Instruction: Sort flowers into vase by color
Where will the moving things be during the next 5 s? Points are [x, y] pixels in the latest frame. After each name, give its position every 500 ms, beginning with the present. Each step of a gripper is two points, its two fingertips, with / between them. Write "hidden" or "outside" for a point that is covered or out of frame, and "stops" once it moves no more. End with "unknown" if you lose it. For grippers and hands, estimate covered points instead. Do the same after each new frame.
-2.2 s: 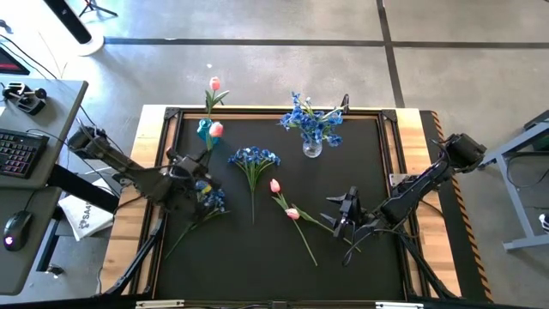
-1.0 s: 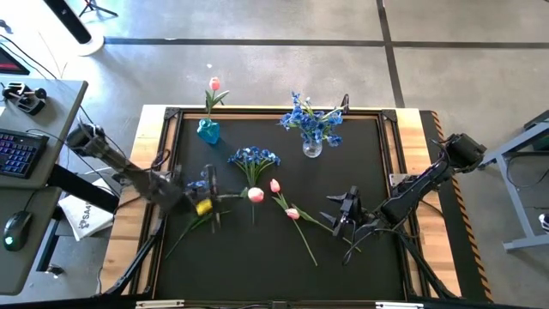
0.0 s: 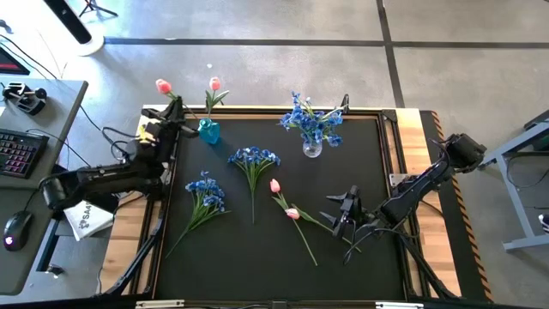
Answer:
pink tulip: [178, 101] [186, 99] [192, 108] [192, 107] [192, 107] [189, 101] stops
left gripper: [178, 97]/[182, 99] [185, 95]/[189, 97] [193, 100]/[196, 101] [194, 95]/[200, 99] [195, 90]/[204, 97] [193, 82]/[203, 90] [191, 80]/[202, 88] [195, 85]/[205, 92] [191, 85]/[202, 91] [187, 84]/[198, 91] [184, 96]/[197, 105]

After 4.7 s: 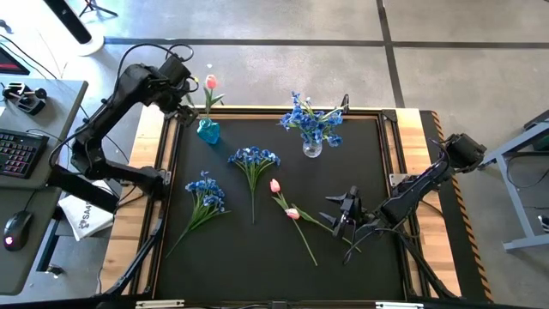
blue flower bunch: [253, 172] [253, 172] [253, 172] [253, 172] [253, 172] [259, 172] [266, 173] [278, 180] [298, 196] [300, 196] [302, 202]
left gripper: [185, 84]/[196, 90] [183, 103]/[197, 115] [192, 130]/[205, 148] [240, 185]/[243, 203] [252, 183]/[263, 191] [254, 183]/[262, 190] [256, 184]/[261, 188] [264, 189]/[266, 192] [281, 199]/[281, 203] [284, 201]/[284, 205] [280, 204]/[279, 211]
right gripper: [325, 198]/[319, 213] [325, 199]/[319, 214] [324, 200]/[318, 215] [324, 200]/[318, 215] [324, 200]/[318, 215] [322, 202]/[317, 217] [320, 203]/[315, 220] [312, 204]/[307, 221] [296, 204]/[291, 220] [292, 206]/[289, 216] [293, 211]/[292, 214]

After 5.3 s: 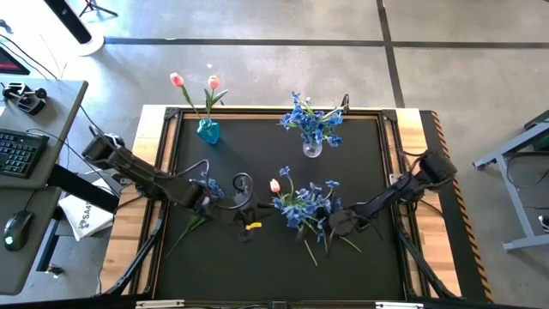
blue flower bunch: [305, 207] [330, 173] [339, 137] [332, 127] [328, 122] [328, 123] [328, 123] [328, 123] [329, 123] [331, 127] [332, 128]
left gripper: [274, 205]/[271, 215] [265, 201]/[265, 209] [265, 201]/[265, 209] [265, 201]/[265, 209] [265, 201]/[265, 209] [265, 202]/[265, 210] [265, 201]/[265, 210] [265, 201]/[265, 210] [265, 201]/[265, 209] [262, 200]/[263, 208] [266, 197]/[268, 206]
right gripper: [297, 215]/[296, 218] [322, 185]/[321, 189] [328, 148]/[327, 152] [324, 137]/[323, 140] [321, 135]/[320, 138] [322, 135]/[321, 139] [326, 134]/[324, 141] [332, 131]/[329, 144] [338, 130]/[334, 146] [345, 153]/[342, 169] [339, 174]/[336, 190]

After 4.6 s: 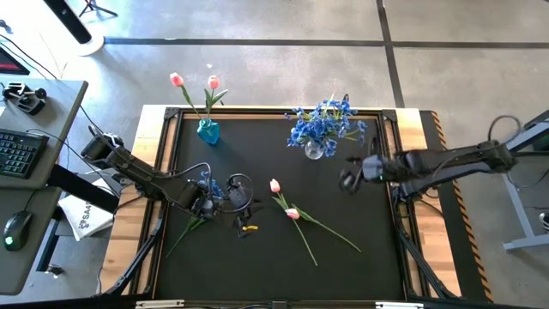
pink tulip: [291, 215] [291, 215] [291, 215] [290, 215] [289, 213] [288, 213] [287, 212] [282, 209] [275, 206] [274, 203] [265, 199]
blue flower bunch: [332, 128] [332, 129] [333, 129] [333, 130] [333, 130] [331, 135] stops
left gripper: [262, 200]/[262, 208] [267, 196]/[269, 205] [272, 193]/[276, 202] [275, 189]/[280, 198] [275, 186]/[280, 191] [276, 189]/[280, 192] [277, 190]/[280, 193] [272, 189]/[276, 191] [267, 187]/[270, 189] [265, 184]/[269, 187] [259, 179]/[264, 182]
right gripper: [346, 159]/[343, 174] [338, 178]/[334, 194] [330, 197]/[325, 214] [325, 208]/[319, 226] stops

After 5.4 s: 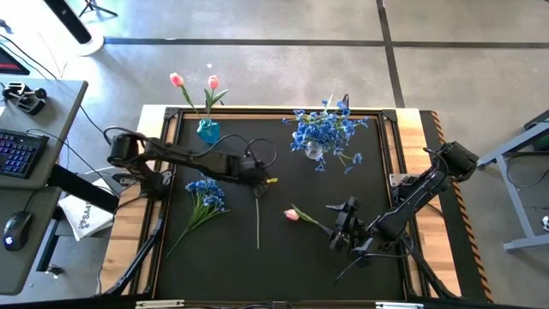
pink tulip: [256, 196] [255, 194] [253, 192] [251, 190] [258, 178] [246, 176] [224, 159] [204, 128] [193, 108] [192, 102] [193, 102]
left gripper: [253, 175]/[258, 178] [254, 177]/[259, 180] [256, 180]/[259, 182] [257, 182]/[260, 185] [261, 175]/[264, 177] [249, 171]/[252, 174] [232, 150]/[235, 152] [209, 121]/[213, 124] [193, 104]/[196, 106] stops

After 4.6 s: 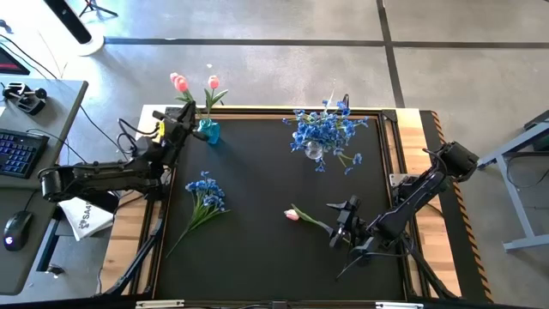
pink tulip: [192, 102] [193, 102] [195, 119] [197, 119] [196, 113] [195, 104] [195, 95] stops
left gripper: [191, 101]/[195, 103] [193, 102]/[196, 104] [197, 104]/[201, 107] [195, 97]/[204, 109] [193, 99]/[206, 111] [203, 113]/[219, 126] [237, 173]/[257, 192] [201, 215]/[218, 224] [196, 215]/[209, 222] [195, 214]/[201, 218] [199, 213]/[202, 216]

